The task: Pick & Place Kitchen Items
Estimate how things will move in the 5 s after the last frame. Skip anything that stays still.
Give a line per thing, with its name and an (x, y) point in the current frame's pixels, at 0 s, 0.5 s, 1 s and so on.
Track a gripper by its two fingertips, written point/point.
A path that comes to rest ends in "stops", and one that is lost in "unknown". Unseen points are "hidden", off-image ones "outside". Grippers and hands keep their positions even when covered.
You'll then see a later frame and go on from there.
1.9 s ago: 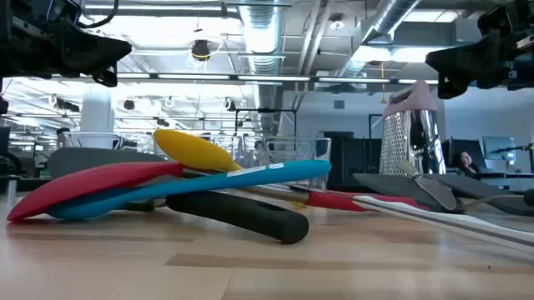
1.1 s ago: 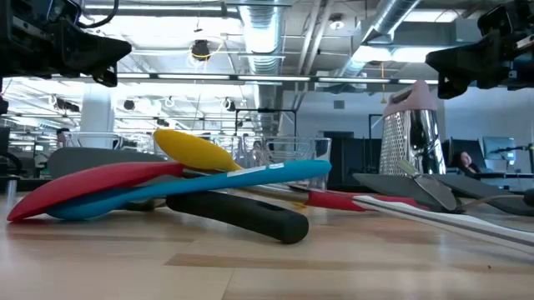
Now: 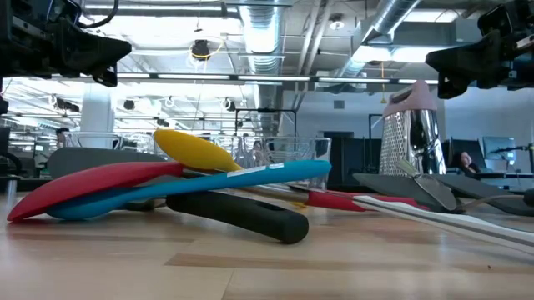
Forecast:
robot's left gripper: (129, 49)/(128, 49) (129, 49)/(128, 49) (129, 49)/(128, 49) (129, 47)/(128, 47) (129, 44)/(129, 43) (129, 37)/(129, 36) (130, 14)/(130, 13) (157, 3)/(157, 2) outside outside outside
robot's right gripper: (426, 59)/(425, 60) (426, 59)/(425, 60) (426, 59)/(425, 60) (426, 60)/(425, 60) (427, 58)/(426, 59) (427, 55)/(426, 57) (422, 48)/(421, 49) (420, 25)/(420, 25) (394, 28)/(394, 28) (381, 30)/(381, 30) (384, 61)/(384, 61)

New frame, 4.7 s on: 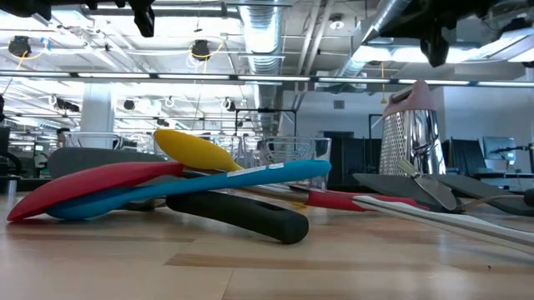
knife with pale green handle: (428, 184) (428, 184) (428, 184) (428, 184) (428, 184) (428, 184) (429, 185) (450, 163) (425, 114) (386, 49) (370, 26)
robot's right gripper: (379, 34)/(379, 34) (389, 86)/(389, 86) (410, 125)/(410, 125) (415, 132)/(415, 132) (409, 157)/(428, 163) (389, 171)/(415, 177) (392, 185)/(409, 189) (394, 174)/(396, 174) (367, 112)/(368, 114) (354, 44)/(355, 46) (350, 6)/(351, 8)

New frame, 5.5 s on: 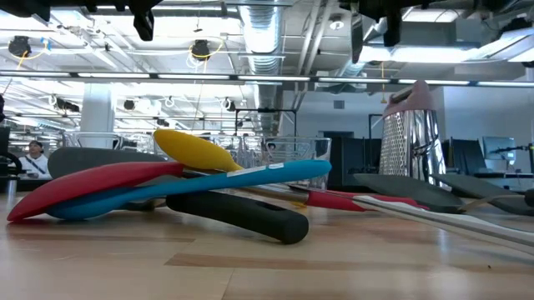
knife with pale green handle: (356, 29) (343, 23) (330, 17) (310, 14) (299, 15) (295, 14) stops
robot's left gripper: outside (202, 4)/(202, 4) (242, 0)/outside (268, 9)/(268, 8) outside (269, 5)/outside (284, 6)/outside (318, 2)/outside outside outside outside
robot's right gripper: (339, 1)/(339, 4) outside outside outside outside outside outside stops

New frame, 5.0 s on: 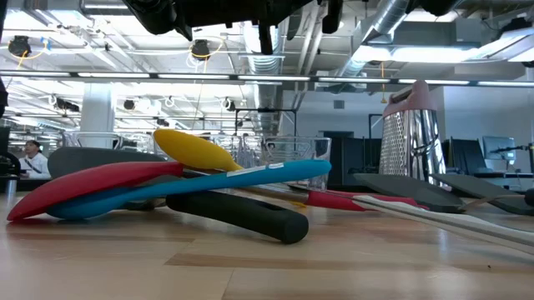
knife with pale green handle: (295, 12) (296, 11) (297, 10) (298, 11) (279, 10) (223, 19) (189, 46) (163, 78) (145, 112) (138, 132) hidden
robot's left gripper: outside outside outside outside outside (239, 12)/(239, 12) (193, 49)/(193, 49) (173, 89)/(173, 89) (153, 124)/(153, 124) (148, 141)/(148, 141) (134, 161)/(134, 161)
robot's right gripper: outside outside outside outside outside outside outside/(370, 2) (362, 16)/(362, 16) (359, 21)/(359, 22) stops

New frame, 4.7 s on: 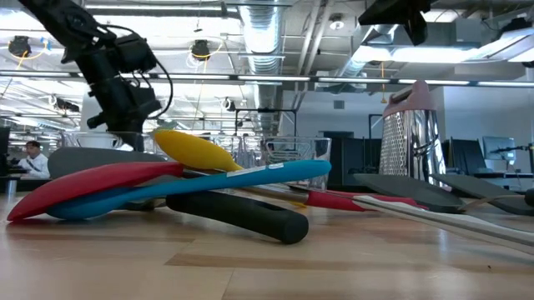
robot's left gripper: (142, 152)/(142, 152) (136, 160)/(136, 160) (133, 160)/(135, 160) (168, 125)/(168, 125) (178, 46)/(178, 46) outside outside outside outside stops
robot's right gripper: (359, 22)/(359, 22) (359, 22)/(359, 22) (358, 22)/(359, 22) (356, 13)/(356, 13) (353, 3)/(353, 3) outside outside outside outside outside outside

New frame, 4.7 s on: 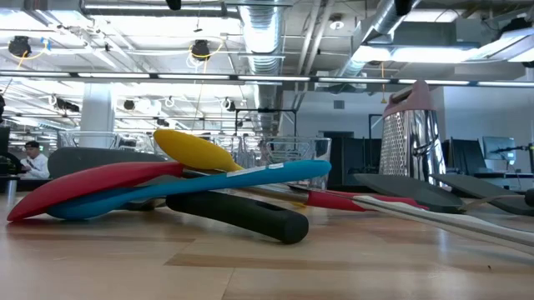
dark gray spatula: (491, 193) (491, 193) (491, 193) (491, 193) (491, 193) (491, 193) (491, 193) (491, 193) (493, 189) (501, 166) (469, 114)
robot's right gripper: outside (377, 0)/(377, 0) (435, 47)/(435, 47) (502, 45)/(502, 45) outside outside outside outside outside outside (511, 104)/(520, 111)

